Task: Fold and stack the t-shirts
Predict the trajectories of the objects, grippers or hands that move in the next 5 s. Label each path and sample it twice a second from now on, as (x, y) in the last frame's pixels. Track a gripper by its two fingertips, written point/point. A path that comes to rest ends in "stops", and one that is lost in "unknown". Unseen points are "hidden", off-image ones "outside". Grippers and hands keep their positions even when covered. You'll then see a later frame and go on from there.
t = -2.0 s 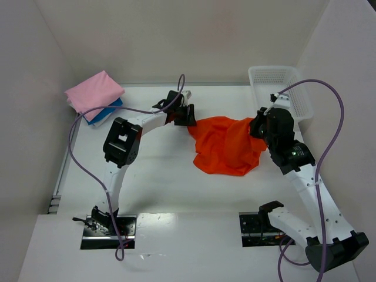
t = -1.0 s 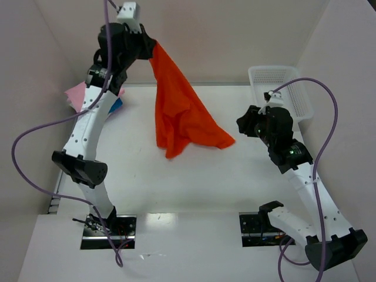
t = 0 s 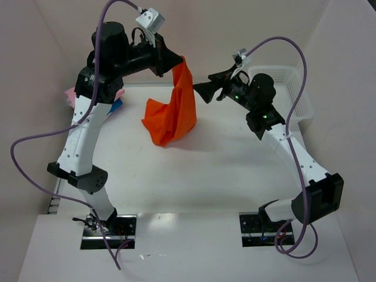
orange t-shirt: (174, 112) (180, 125) (185, 138) (189, 147) (190, 148) (189, 150) (188, 152) stops
robot's left gripper: (183, 59)/(183, 59) (181, 62)/(181, 62) (181, 69)/(181, 69) (184, 76)/(184, 76) (185, 84)/(185, 84) (183, 91)/(183, 91) (180, 97)/(180, 97) (182, 94)/(182, 94) (182, 94)/(182, 94) (178, 99)/(178, 99) (178, 103)/(178, 103)
robot's right gripper: (194, 85)/(208, 76) (183, 98)/(196, 88) (192, 114)/(205, 104) (182, 124)/(196, 117) (205, 120)/(219, 114) (201, 122)/(210, 123) (183, 129)/(189, 131) (177, 142)/(182, 144) (199, 132)/(204, 137) (208, 126)/(210, 134) (186, 119)/(189, 128)

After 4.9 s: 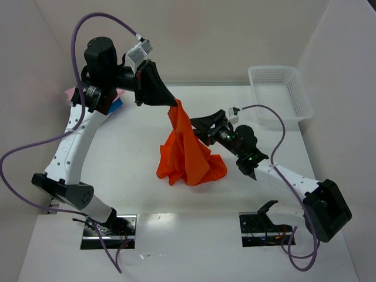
orange t-shirt: (187, 154) (187, 155) (186, 155) (186, 155) (185, 156) (185, 155) (187, 149) (190, 146) (200, 138) (214, 130) (210, 124)
robot's left gripper: (178, 103)/(178, 103) (177, 105)/(177, 105) (170, 103)/(170, 103) (170, 103)/(170, 103) (172, 102)/(172, 102) (172, 102)/(172, 102) (172, 104)/(172, 104) (170, 104)/(170, 104) (170, 90)/(170, 90) (180, 91)/(180, 91) (163, 66)/(163, 66)
robot's right gripper: (189, 120)/(191, 129) (174, 127)/(174, 127) (217, 91)/(217, 91) (195, 131)/(200, 139) (170, 140)/(176, 149) (173, 133)/(173, 133) (189, 121)/(189, 121) (215, 115)/(215, 115) (228, 112)/(228, 112) (257, 102)/(257, 102) (226, 103)/(226, 103)

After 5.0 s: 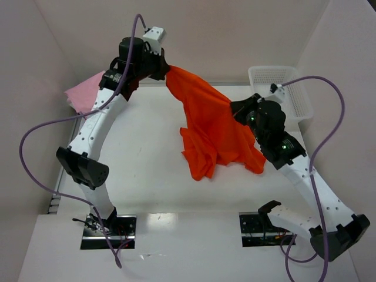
orange t-shirt: (214, 126) (164, 96) (166, 132) (164, 138) (162, 143) (161, 146) (159, 147) (158, 147) (165, 140) (176, 144) (180, 147)
robot's left gripper: (169, 67)/(169, 67) (120, 31)/(120, 31) (183, 85)/(183, 85) (183, 76)/(183, 76) (184, 104)/(184, 104) (183, 105)/(183, 105) (182, 109)/(182, 109) (182, 110)/(182, 110) (173, 104)/(173, 104) (159, 97)/(172, 101) (145, 127)/(161, 127)
robot's right gripper: (232, 102)/(232, 102) (216, 95)/(216, 95) (229, 119)/(229, 119) (208, 117)/(223, 124) (194, 111)/(208, 112) (199, 121)/(213, 115) (188, 123)/(202, 115) (173, 129)/(176, 125) (194, 111)/(194, 111) (213, 111)/(213, 111) (220, 118)/(220, 118)

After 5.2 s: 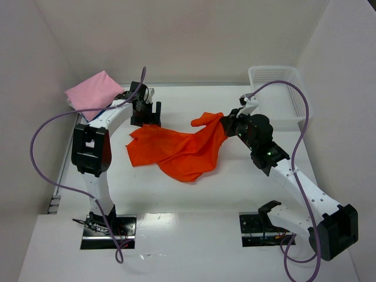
orange t-shirt: (180, 147) (180, 147) (180, 147) (181, 146) (184, 123) (187, 91) (190, 101) (191, 127) (184, 144) (187, 105) (190, 107)
robot's left gripper: (143, 126)/(160, 126) (139, 132)/(153, 130) (144, 133)/(153, 131) (145, 130)/(145, 130) (131, 81)/(131, 81) (110, 61)/(110, 61) (84, 63)/(84, 63) (88, 77)/(88, 77) (118, 98)/(118, 98) (112, 57)/(112, 57) (89, 76)/(89, 76)
robot's right gripper: (220, 117)/(220, 117) (221, 117)/(221, 117) (221, 117)/(221, 117) (223, 116)/(223, 116) (244, 81)/(244, 81) (261, 57)/(261, 57) (304, 81)/(304, 81) (298, 93)/(298, 93) (249, 115)/(249, 115) (254, 80)/(254, 80) (296, 90)/(296, 90)

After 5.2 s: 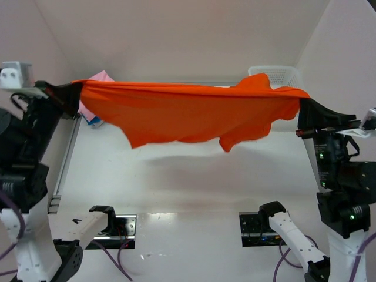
orange t-shirt: (190, 110) (182, 154) (188, 160) (189, 152) (188, 145) (188, 144) (188, 145) (188, 149) (189, 153) stops
robot's left gripper: (80, 80)/(80, 80) (109, 78)/(109, 78) (130, 115)/(130, 115) (133, 103)/(133, 103) (135, 101)/(135, 101) (131, 101)/(131, 101) (129, 107)/(129, 107) (128, 115)/(128, 115) (130, 133)/(130, 133) (128, 137)/(135, 133) (130, 111)/(139, 107)
robot's right gripper: (303, 92)/(303, 92) (271, 101)/(271, 101) (245, 124)/(245, 124) (237, 115)/(237, 115) (241, 105)/(241, 105) (237, 103)/(237, 103) (238, 105)/(238, 105) (241, 112)/(241, 112) (243, 126)/(243, 126) (239, 129)/(248, 133) (231, 122)/(244, 127)

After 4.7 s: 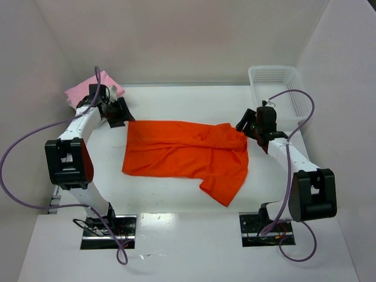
robot's left gripper: (125, 125)/(135, 120) (137, 116)/(147, 112) (135, 121)/(145, 118) (126, 125)/(137, 122) (130, 127)/(139, 123) (133, 128)/(140, 126) (132, 127)/(142, 124) stops
robot's right gripper: (237, 126)/(249, 131) (229, 123)/(242, 129) (224, 118)/(237, 123) (221, 120)/(233, 125) (221, 121)/(231, 125) (225, 125)/(225, 125) (221, 118)/(231, 121) (221, 123)/(235, 127) (224, 125)/(228, 126) (223, 127)/(223, 127) (218, 140)/(219, 141)

